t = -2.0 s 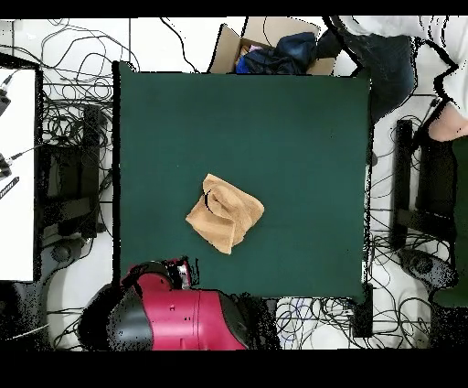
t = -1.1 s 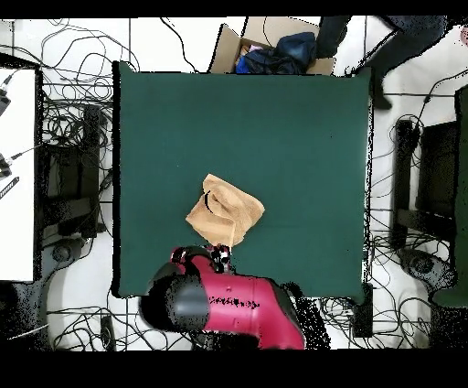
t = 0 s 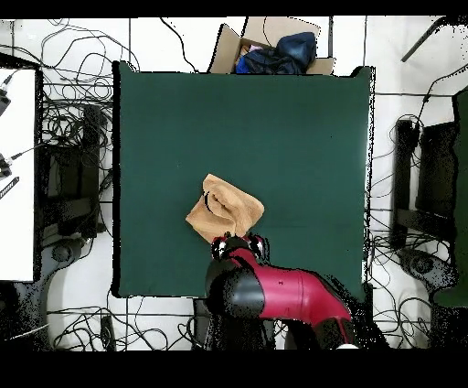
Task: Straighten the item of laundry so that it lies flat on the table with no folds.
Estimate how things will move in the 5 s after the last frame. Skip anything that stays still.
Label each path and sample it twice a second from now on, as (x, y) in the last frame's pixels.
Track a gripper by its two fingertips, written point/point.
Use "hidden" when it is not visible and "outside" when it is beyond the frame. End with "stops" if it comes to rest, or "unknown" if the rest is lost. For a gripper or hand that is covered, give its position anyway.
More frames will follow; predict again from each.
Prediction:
gripper: (232, 234)/(247, 233) (221, 238)/(235, 237) (212, 242)/(226, 239) (210, 245)/(224, 240) (213, 227)/(227, 223) (221, 224)/(235, 222) (227, 238)/(241, 237) (228, 244)/(241, 243) (230, 244)/(243, 244) (222, 238)/(235, 238) (215, 237)/(227, 236)

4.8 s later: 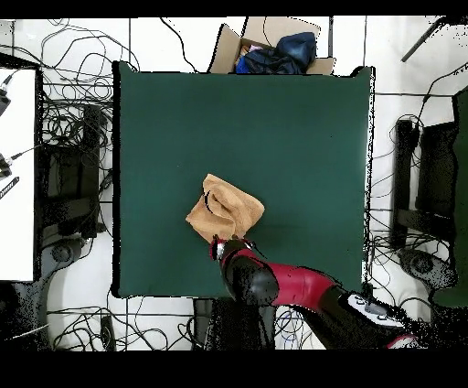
gripper: (217, 237)/(230, 236) (211, 240)/(224, 239) (209, 247)/(221, 246) (212, 252)/(225, 250) (215, 253)/(228, 252) (217, 254)/(230, 253) (217, 254)/(230, 253) (219, 253)/(231, 252) (220, 252)/(232, 251) (221, 255)/(233, 254) (216, 253)/(228, 252)

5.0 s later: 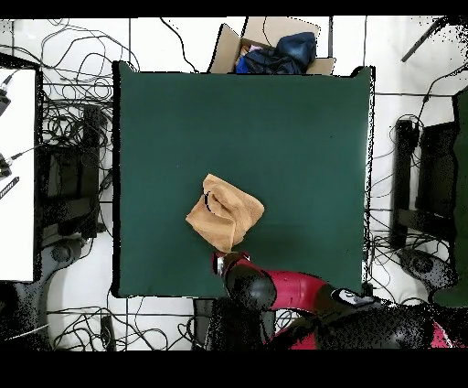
tan towel: (224, 213) (224, 213) (224, 211) (225, 206) (226, 206) (225, 205) (224, 202) (222, 197) stops
gripper: (216, 253)/(228, 252) (212, 250)/(224, 249) (213, 247)/(225, 245) (216, 242)/(228, 240) (218, 241)/(230, 238) (219, 239)/(231, 237) (215, 235)/(227, 232) (211, 227)/(223, 225) (210, 227)/(216, 225) (211, 230)/(211, 230) (215, 228)/(215, 228)

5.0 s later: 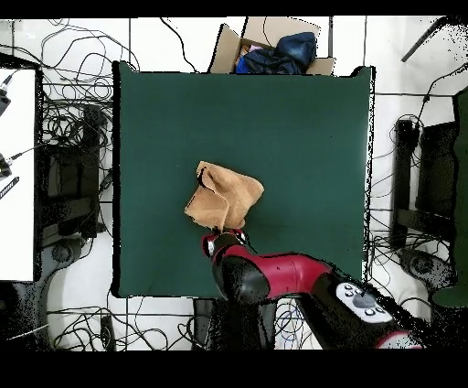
tan towel: (222, 195) (238, 208) (250, 219) (245, 215) (235, 210) (237, 211) (252, 211) (281, 213) (310, 220) (310, 214) (311, 209)
gripper: (216, 228)/(216, 228) (241, 242)/(241, 242) (260, 249)/(260, 249) (236, 230)/(236, 230) (220, 220)/(220, 220) (238, 231)/(238, 231) (253, 235)/(253, 235) (307, 246)/(307, 246) (338, 243)/(338, 243) (338, 234)/(338, 234) (340, 228)/(340, 228)

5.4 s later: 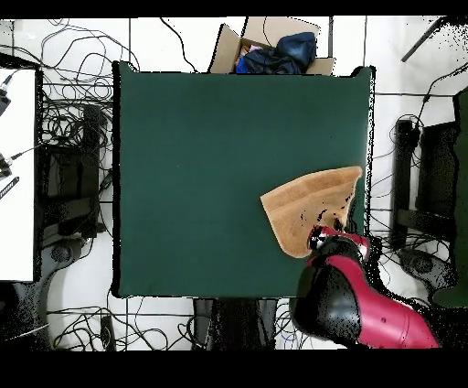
gripper: (343, 221)/(343, 221) (318, 218)/(318, 218) (303, 233)/(303, 233) (305, 241)/(305, 241) (308, 243)/(308, 243) (284, 240)/(284, 240) (273, 239)/(273, 239) (275, 242)/(275, 242) (277, 240)/(277, 240) (283, 239)/(283, 239) (297, 238)/(297, 238)

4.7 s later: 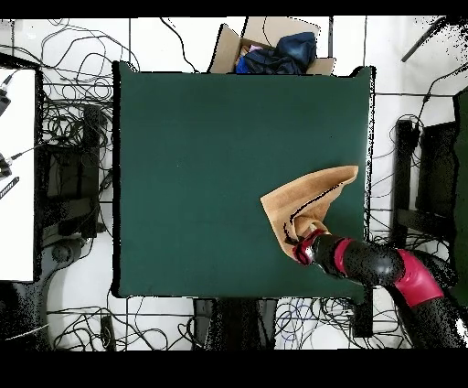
tan towel: (305, 208) (306, 210) (309, 210) (313, 210) (320, 210) (327, 211) (335, 209) stops
gripper: (288, 238)/(288, 238) (306, 238)/(306, 238) (322, 236)/(322, 236) (342, 232)/(342, 232) (363, 230)/(363, 230) (384, 228)/(384, 228) (399, 223)/(399, 223) (406, 222)/(406, 222) (400, 221)/(400, 221) (397, 224)/(401, 218) (396, 227)/(402, 216)

